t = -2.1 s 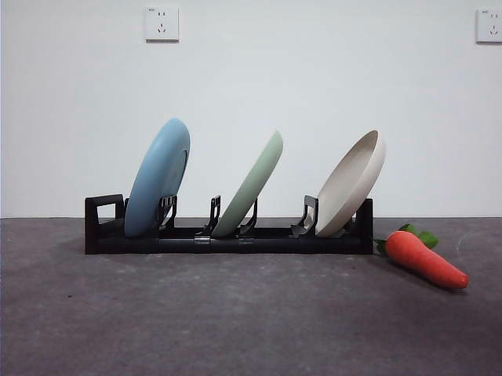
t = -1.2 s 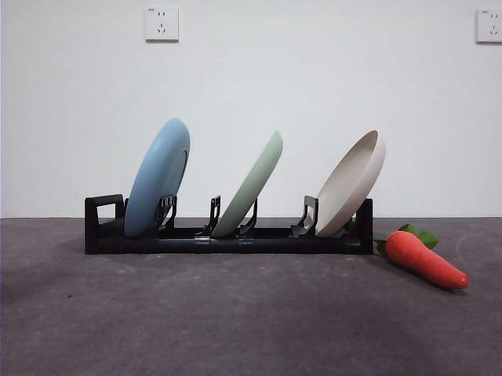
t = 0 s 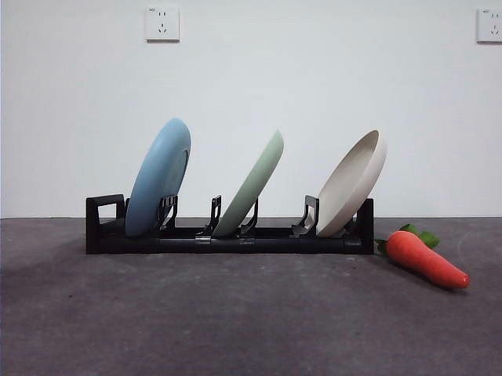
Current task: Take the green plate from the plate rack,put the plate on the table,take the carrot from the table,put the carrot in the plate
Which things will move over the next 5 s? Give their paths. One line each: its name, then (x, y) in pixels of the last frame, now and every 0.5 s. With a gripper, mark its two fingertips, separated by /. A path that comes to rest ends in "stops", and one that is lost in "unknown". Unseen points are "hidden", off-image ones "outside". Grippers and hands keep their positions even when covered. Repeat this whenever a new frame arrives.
green plate: (249, 185) (249, 185) (249, 185) (249, 185) (251, 177) (263, 134) (244, 37) (225, 124) (229, 259) (236, 277) (236, 277)
left gripper: outside (211, 5)/(259, 0) (246, 99)/(297, 97) (260, 148)/(299, 151) (278, 152)/(282, 154) (285, 95)/(290, 96) outside (260, 98)/(268, 111) (246, 254)/(254, 274) (257, 224)/(280, 249) (272, 112)/(318, 136)

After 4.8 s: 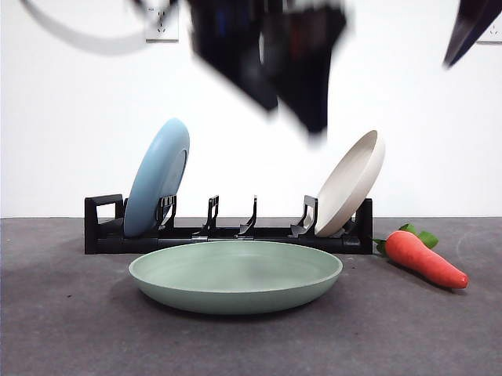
orange carrot with green leaves: (422, 258) (422, 258) (429, 260) (310, 184) (244, 261) (236, 266) stops
right gripper: (446, 67)/(500, 74) (386, 232)/(454, 237) (390, 260)/(423, 251) (274, 176)/(311, 172) (211, 257)/(251, 251) (187, 225)/(267, 239) (425, 49)/(492, 59) outside outside outside outside

